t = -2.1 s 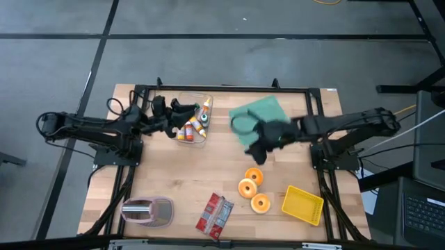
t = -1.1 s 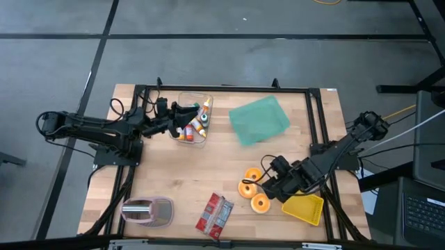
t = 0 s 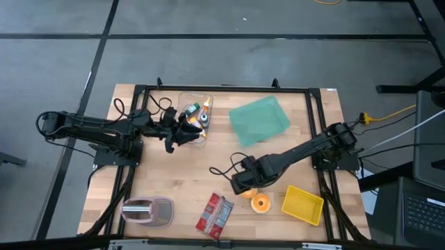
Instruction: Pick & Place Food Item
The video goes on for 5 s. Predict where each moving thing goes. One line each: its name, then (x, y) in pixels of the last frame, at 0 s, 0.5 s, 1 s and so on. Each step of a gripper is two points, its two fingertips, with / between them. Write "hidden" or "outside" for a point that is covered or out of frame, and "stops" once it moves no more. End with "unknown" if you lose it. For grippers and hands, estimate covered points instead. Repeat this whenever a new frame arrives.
pale orange toy donut: (248, 188) (248, 188) (248, 188) (248, 188) (254, 185) (264, 180) hidden hidden hidden hidden hidden
robot's right gripper: (246, 184)/(253, 182) (247, 186)/(254, 183) (248, 188)/(254, 185) (250, 187)/(251, 186) (246, 181)/(246, 181) (274, 177)/(274, 177) (300, 204)/(300, 204) (304, 200)/(304, 200) (302, 200)/(302, 200) (299, 202)/(300, 202) (295, 205)/(305, 202)

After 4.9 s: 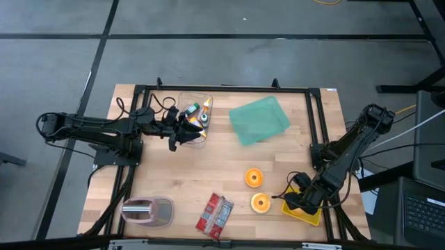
bright orange toy donut: (254, 178) (254, 178) (254, 178) (254, 178) (254, 178) (254, 177) (255, 175) (259, 170) (290, 196) hidden hidden
robot's right gripper: (295, 204)/(304, 202) (289, 203)/(298, 201) (259, 175)/(267, 174) (255, 175)/(264, 173) (254, 179)/(263, 177) (256, 177)/(260, 176) (257, 174)/(257, 174) (258, 165)/(258, 165) (296, 194)/(296, 194) (303, 203)/(303, 203) (303, 203)/(303, 203)

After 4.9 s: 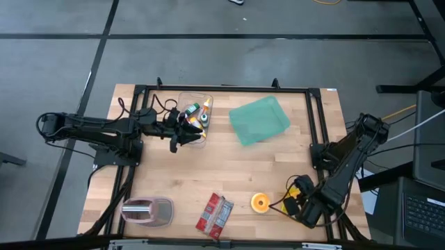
orange and cream toy donut: (261, 203) (261, 203) (261, 203) (261, 203) (261, 203) (261, 203) (261, 203) (260, 203) (260, 203) (259, 203) (262, 188)
robot's right gripper: (303, 202)/(303, 202) (299, 202)/(299, 202) (298, 204)/(300, 203) (297, 207)/(308, 203) (284, 181)/(294, 179) (262, 192)/(270, 186) (260, 201)/(267, 193) (262, 200)/(269, 192) (258, 202)/(264, 197) (259, 198)/(260, 197) (257, 179)/(257, 179)

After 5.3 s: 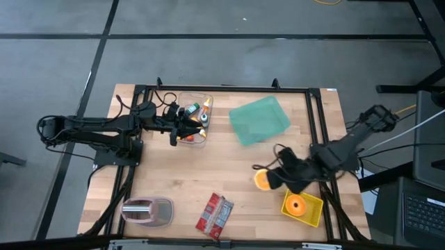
orange and cream toy donut: (264, 180) (295, 203) (298, 202) stops
robot's left gripper: (202, 126)/(201, 130) (202, 126)/(201, 131) (202, 125)/(201, 130) (202, 123)/(201, 127) (202, 122)/(201, 127) (202, 122)/(201, 127) (202, 121)/(201, 126) (196, 138)/(194, 144) (194, 167)/(190, 172) (209, 180)/(206, 187) (215, 186)/(214, 192)
robot's right gripper: (270, 176)/(270, 176) (301, 201)/(301, 201) (305, 194)/(305, 194) (301, 201)/(301, 201) (301, 202)/(303, 201) (299, 205)/(310, 200) (296, 187)/(307, 183) (270, 154)/(280, 151) (257, 140)/(267, 137) (255, 135)/(266, 131) (255, 138)/(266, 132)

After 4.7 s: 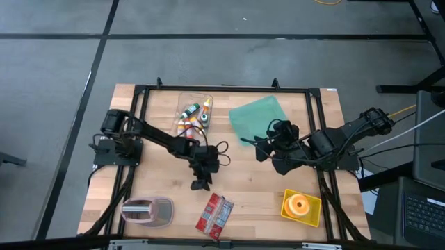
red blister pack: (215, 216) (215, 216) (215, 216) (215, 216) (215, 216) (211, 219) (208, 218) (206, 214) (203, 211) stops
robot's left gripper: (211, 184)/(209, 191) (220, 184)/(218, 191) (233, 119)/(231, 125) (176, 74)/(169, 82) (156, 86)/(148, 94) (158, 93)/(151, 100) (160, 95)/(153, 102) (158, 94)/(152, 102) (158, 94)/(152, 102) (162, 96)/(156, 103) (164, 96)/(159, 103)
robot's right gripper: (255, 137)/(266, 132) (255, 146)/(265, 140) (253, 146)/(263, 140) (231, 184)/(238, 175) (229, 205)/(235, 196) (221, 210)/(227, 205) (223, 205)/(223, 205) (209, 186)/(209, 186) (205, 171)/(206, 171) (209, 186)/(214, 180) (206, 191)/(210, 187)

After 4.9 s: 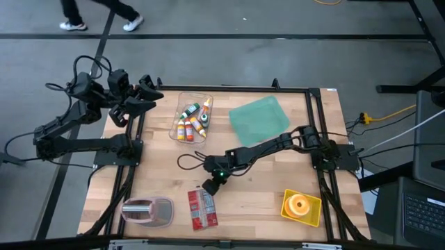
red blister pack: (202, 209) (202, 209) (202, 209) (201, 210) (200, 206) (197, 189) (195, 172) (194, 158) (202, 142) (222, 123) (234, 112)
robot's right gripper: (207, 191)/(212, 187) (204, 188)/(209, 183) (204, 188)/(209, 184) (202, 190)/(206, 187) (204, 188)/(204, 188) (197, 174)/(197, 173) (195, 161)/(195, 161) (195, 150)/(195, 150) (201, 132)/(201, 132) (218, 111)/(218, 111) (233, 106)/(233, 106)

